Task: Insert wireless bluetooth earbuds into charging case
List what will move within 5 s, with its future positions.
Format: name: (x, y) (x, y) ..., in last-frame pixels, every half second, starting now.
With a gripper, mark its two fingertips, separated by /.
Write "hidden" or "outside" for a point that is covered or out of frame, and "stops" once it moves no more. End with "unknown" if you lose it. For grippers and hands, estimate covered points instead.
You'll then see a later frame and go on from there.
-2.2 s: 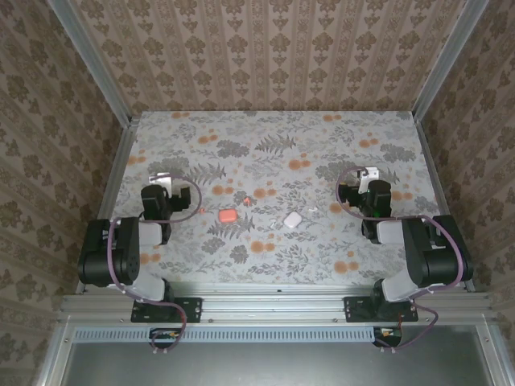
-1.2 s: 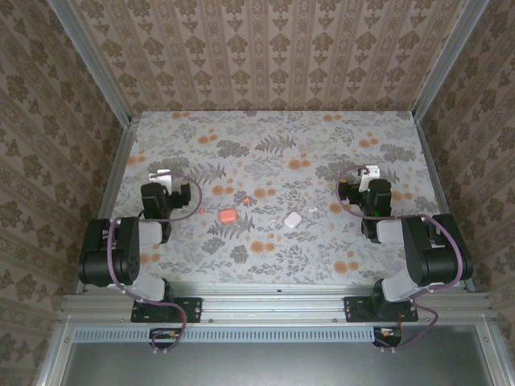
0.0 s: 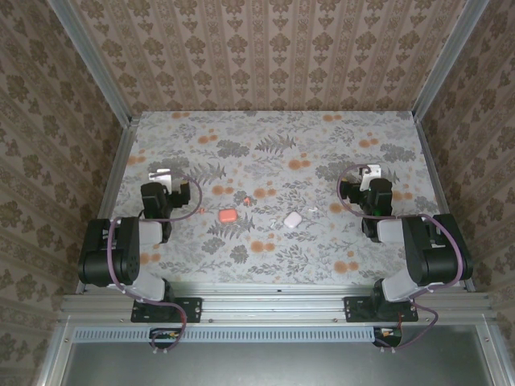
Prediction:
white charging case: (293, 220) (293, 220) (293, 220) (293, 220) (293, 220) (293, 220) (293, 222) (294, 224) (286, 207) (270, 185) (263, 186)
robot's left gripper: (155, 184)/(183, 182) (151, 155)/(178, 153) (181, 182)/(204, 181) (183, 194)/(205, 192) (183, 196)/(205, 194) (182, 197)/(205, 194) (182, 197)/(205, 194) (189, 197)/(210, 194) (214, 195)/(229, 200) (242, 190)/(253, 203) (248, 184)/(258, 198)
robot's right gripper: (344, 179)/(371, 178) (345, 159)/(374, 162) (320, 186)/(347, 190) (293, 210)/(315, 216) (286, 216)/(305, 221) (284, 218)/(300, 222) (285, 218)/(297, 221) (289, 220)/(300, 224) (284, 199)/(293, 206) (270, 177)/(276, 184) (261, 179)/(266, 185)

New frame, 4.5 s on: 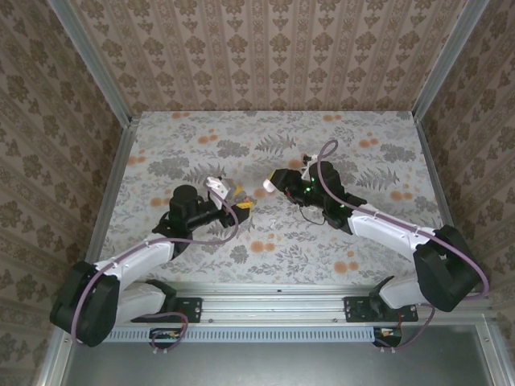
white charging case: (270, 185) (263, 186) (256, 188) (252, 189) (250, 190) (255, 201) (262, 214) (266, 217) stops
robot's left gripper: (242, 190)/(253, 203) (249, 184)/(258, 198) (253, 186)/(260, 196) (252, 184)/(259, 193) (253, 187)/(256, 191) (257, 194)/(259, 199) (263, 212)/(263, 217) (264, 218)/(264, 224) (265, 210)/(265, 228) stops
robot's right gripper: (270, 177)/(276, 183) (260, 180)/(266, 185) (255, 181)/(261, 186) (252, 185)/(258, 190) (252, 186)/(258, 191) (278, 188)/(292, 183) (283, 221)/(286, 203) (270, 225)/(268, 215) (272, 223)/(272, 218) (279, 221)/(278, 217) (276, 217)/(275, 213)

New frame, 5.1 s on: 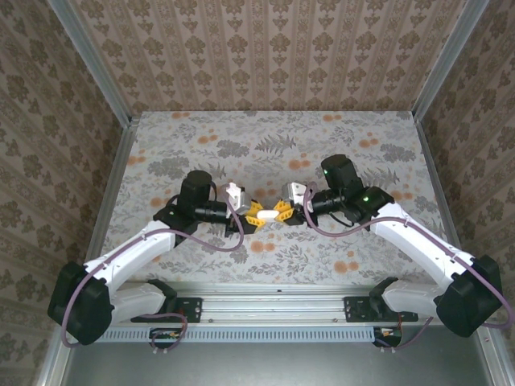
white charging case: (268, 214) (269, 214) (269, 212) (268, 211) (262, 209) (249, 206) (243, 202) (241, 202) stops
robot's left gripper: (266, 214)/(266, 223) (266, 215)/(266, 222) (266, 215)/(266, 221) (266, 217)/(266, 222) (259, 216)/(261, 220) (246, 212)/(248, 215) (240, 208)/(243, 212) (237, 209)/(241, 212) stops
robot's right gripper: (276, 217)/(275, 213) (276, 220)/(275, 208) (277, 213)/(277, 201) (280, 201)/(281, 189) (284, 190)/(290, 179) (291, 200)/(302, 201) (280, 214)/(292, 217) (274, 223)/(284, 225) (274, 222)/(283, 223) (280, 223)/(287, 224) (272, 213)/(281, 215)

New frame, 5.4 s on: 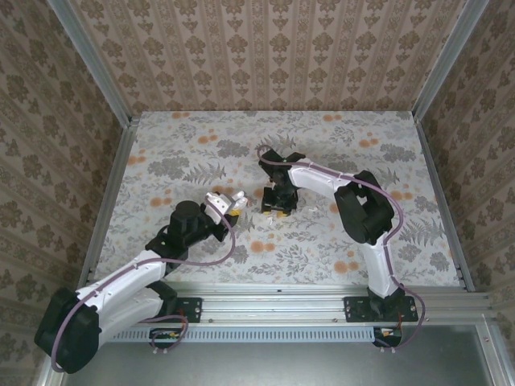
white charging case: (238, 201) (241, 204) (243, 207) (248, 209) (260, 205) (265, 207) stops
white earbud: (270, 220) hidden hidden hidden hidden (276, 199) (265, 206) stops
robot's left gripper: (235, 207)/(239, 210) (235, 207)/(239, 210) (235, 208)/(239, 212) (245, 218)/(248, 221) (257, 211)/(259, 215) (262, 211)/(264, 215) stops
robot's right gripper: (267, 213)/(277, 215) (266, 219)/(275, 219) (269, 219)/(275, 219) (278, 212)/(283, 212) (288, 193)/(292, 191) (276, 204)/(278, 199) (265, 210)/(266, 204) (263, 209)/(264, 203) (261, 211)/(261, 205) (261, 215)/(262, 202) (271, 202)/(279, 188)

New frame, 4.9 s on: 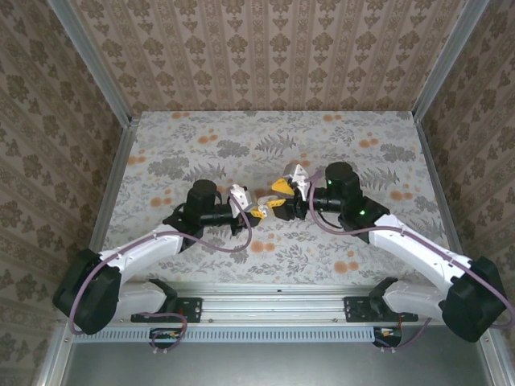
robot's right gripper: (267, 203)/(272, 188) (279, 216)/(287, 207) (269, 220)/(273, 216) (265, 217)/(268, 215) (266, 215)/(269, 213) (266, 213)/(270, 210) (268, 210)/(272, 207) (269, 208)/(274, 205) (274, 204)/(282, 198) (274, 212)/(291, 196) (268, 214)/(283, 194)

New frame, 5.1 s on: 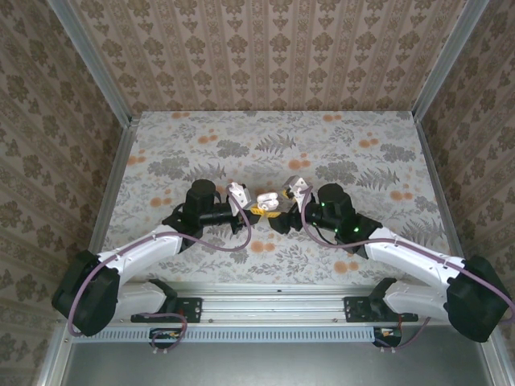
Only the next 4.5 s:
white charging case: (268, 202) (268, 202) (268, 202) (267, 202) (265, 203) (262, 200) (258, 197) (253, 192) stops
white earbud: (264, 207) (264, 207) (264, 207) (263, 207) (262, 207) (259, 205) (256, 201) (252, 197) stops
robot's left gripper: (264, 206)/(266, 211) (265, 207)/(266, 211) (264, 207)/(266, 211) (265, 207)/(267, 212) (263, 206)/(265, 210) (258, 205)/(260, 209) (254, 203)/(257, 206) (249, 197)/(252, 200) stops
robot's right gripper: (267, 213)/(282, 193) (268, 209)/(283, 191) (269, 206)/(285, 189) (270, 202)/(286, 186) (287, 198)/(305, 185) (299, 192)/(316, 188) (312, 190)/(328, 202) (318, 202)/(324, 216) (316, 204)/(319, 216) (314, 205)/(317, 216)

